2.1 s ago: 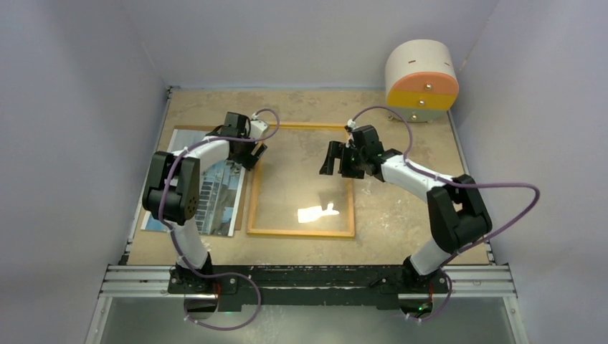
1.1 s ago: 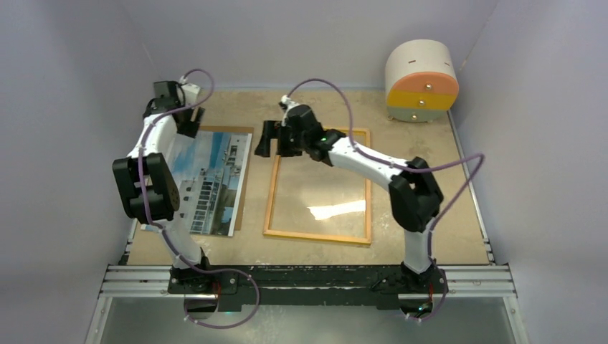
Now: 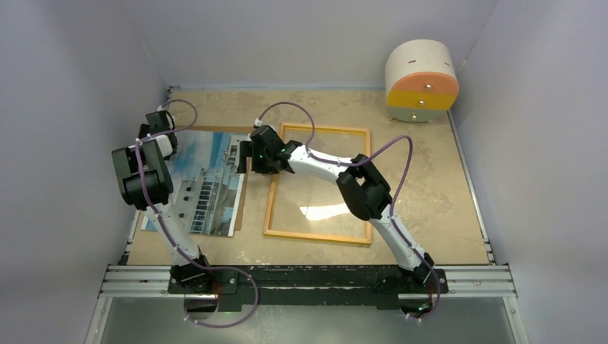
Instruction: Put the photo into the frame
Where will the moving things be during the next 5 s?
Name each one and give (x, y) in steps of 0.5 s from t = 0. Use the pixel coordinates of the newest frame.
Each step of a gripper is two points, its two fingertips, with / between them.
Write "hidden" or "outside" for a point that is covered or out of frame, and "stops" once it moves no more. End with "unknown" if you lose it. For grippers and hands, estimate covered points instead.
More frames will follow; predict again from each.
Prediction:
photo of a building: (199, 181) (199, 181) (211, 185) (211, 185) (211, 185) (212, 185) (215, 186) (218, 186) (216, 187) stops
brown backing board: (205, 177) (205, 177) (215, 180) (215, 180) (215, 180) (216, 180) (218, 181) stops
robot's left gripper: (138, 153)/(156, 157) (149, 151)/(166, 155) (157, 151)/(176, 155) (144, 152)/(164, 155) (150, 151)/(170, 153) (159, 151)/(178, 153) (166, 151)/(184, 153) stops
robot's right gripper: (240, 170)/(262, 171) (244, 158)/(265, 161) (245, 150)/(264, 156) (246, 148)/(264, 155) (251, 147)/(270, 155) (257, 142)/(274, 151) (260, 136)/(275, 144) (260, 137)/(272, 144) (259, 142)/(271, 146) (259, 147)/(272, 149) (259, 150)/(272, 152)

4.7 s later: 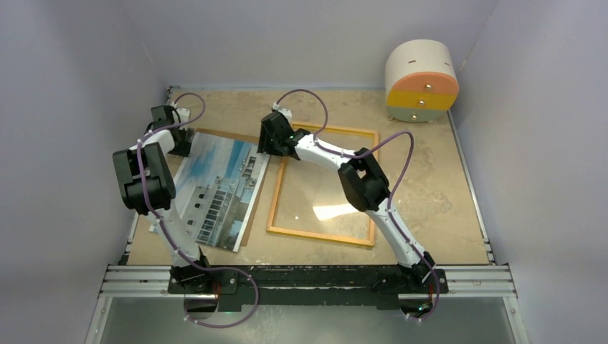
robot's left gripper: (166, 151)/(185, 154) (166, 150)/(185, 154) (167, 151)/(185, 154) (161, 154)/(181, 157) (165, 161)/(185, 165) stops
robot's right gripper: (259, 149)/(272, 151) (259, 151)/(272, 152) (254, 150)/(268, 150) (256, 157)/(275, 160) (255, 160)/(274, 165) (258, 153)/(272, 157) (254, 159)/(276, 163) (242, 217)/(260, 218) (240, 240)/(256, 242) (243, 239)/(258, 243) (248, 237)/(256, 240)

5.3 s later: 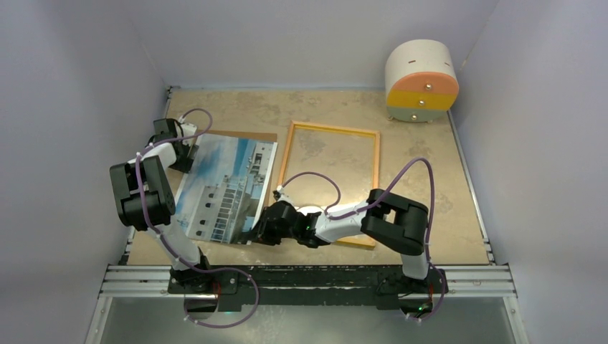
photo of a building: (224, 188) (224, 188) (224, 188) (240, 168) hidden hidden (319, 170) (324, 182) (329, 181) stops
robot's left gripper: (165, 163)/(184, 169) (165, 165)/(184, 171) (165, 165)/(184, 172) (155, 158)/(177, 164) (165, 148)/(187, 155) (176, 152)/(197, 160) stops
robot's right gripper: (247, 237)/(250, 238) (245, 237)/(248, 239) (241, 234)/(245, 236) (241, 222)/(241, 222) (300, 152)/(300, 152) (295, 162)/(295, 162) (296, 185)/(296, 185) (302, 210)/(302, 210) (305, 197)/(305, 197) (304, 197)/(304, 197) (300, 197)/(309, 199)

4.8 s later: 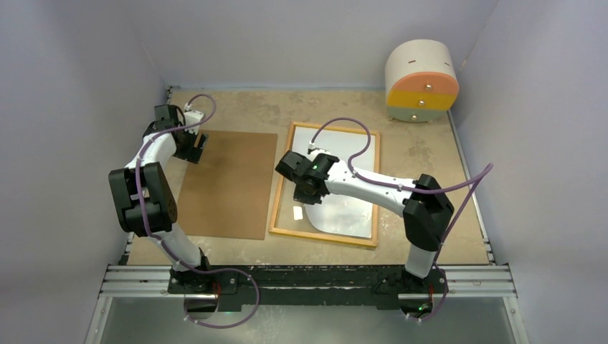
brown backing board: (228, 183) (228, 183) (228, 183) (228, 183) (228, 183) (229, 184) (229, 183) (227, 180) (225, 177) (234, 151) (250, 135)
robot's left gripper: (176, 152)/(197, 160) (176, 152)/(197, 160) (168, 150)/(190, 157) (150, 159)/(172, 164) (156, 162)/(177, 167) (171, 160)/(192, 166) (170, 160)/(190, 166) (168, 159)/(189, 166) (182, 159)/(201, 165) (190, 142)/(208, 150) (199, 119)/(211, 145)
robot's right gripper: (306, 199)/(306, 199) (287, 194)/(314, 199) (263, 188)/(291, 192) (243, 184)/(268, 187) (255, 174)/(279, 179) (252, 171)/(276, 178) (250, 167)/(271, 177) (241, 148)/(257, 161) (230, 152)/(242, 163) (254, 155)/(254, 155) (276, 121)/(276, 121)

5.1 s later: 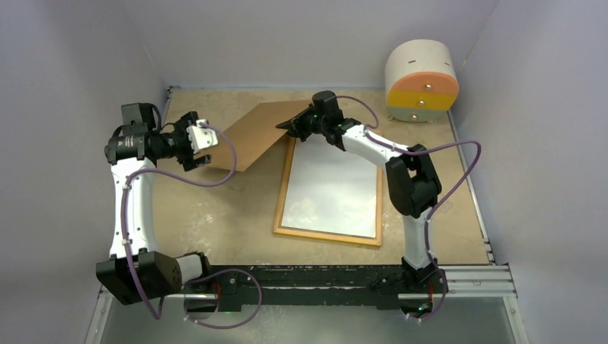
brown backing board: (254, 134) (238, 126) (235, 126) (235, 128) (235, 130) (231, 134) (227, 138) (219, 133) (218, 113) (250, 101) (273, 119)
robot's left gripper: (204, 129)/(212, 156) (211, 147)/(214, 175) (212, 143)/(215, 156) (211, 138)/(211, 141) (212, 135)/(213, 137) (213, 139)/(214, 141) (213, 139)/(214, 142) (212, 137)/(212, 140) (179, 73)/(204, 105) (149, 47)/(187, 72) (151, 72)/(186, 90)
robot's right gripper: (277, 127)/(277, 127) (268, 122)/(268, 122) (254, 127)/(254, 127) (251, 128)/(262, 145) (278, 130)/(289, 108) (264, 160)/(265, 128) (254, 150)/(255, 124) (249, 136)/(249, 135) (249, 118)/(249, 118) (274, 84)/(274, 84) (295, 96)/(295, 96)

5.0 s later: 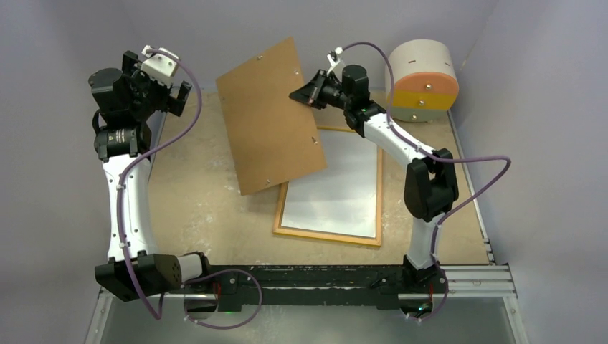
wooden picture frame: (332, 182) (332, 182) (332, 182) (332, 182) (332, 182) (332, 182) (332, 182) (331, 182) (327, 181) (310, 180) (297, 178)
photo of a building: (332, 182) (332, 182) (332, 182) (332, 182) (332, 182) (332, 182) (332, 182) (331, 182) (327, 181) (310, 179) (297, 177)
brown backing board: (271, 118) (313, 139) (338, 166) (338, 168) (337, 165) (336, 168) (334, 171) (332, 172) (328, 172) (310, 171) (295, 170)
robot's left gripper: (149, 69)/(185, 88) (175, 100)/(202, 115) (216, 119)/(237, 135) (220, 128)/(240, 142) (221, 130)/(241, 144) (223, 131)/(242, 145) (223, 132)/(242, 146) (223, 132)/(242, 146) (222, 134)/(242, 149) (219, 142)/(239, 156) (212, 148)/(233, 159)
robot's right gripper: (292, 94)/(292, 94) (346, 114)/(346, 114) (371, 143)/(371, 143) (366, 147)/(366, 147) (364, 143)/(364, 143) (363, 150)/(363, 150) (361, 151)/(361, 151) (361, 152)/(361, 152) (355, 154)/(355, 154) (336, 156)/(336, 156) (319, 154)/(324, 158)

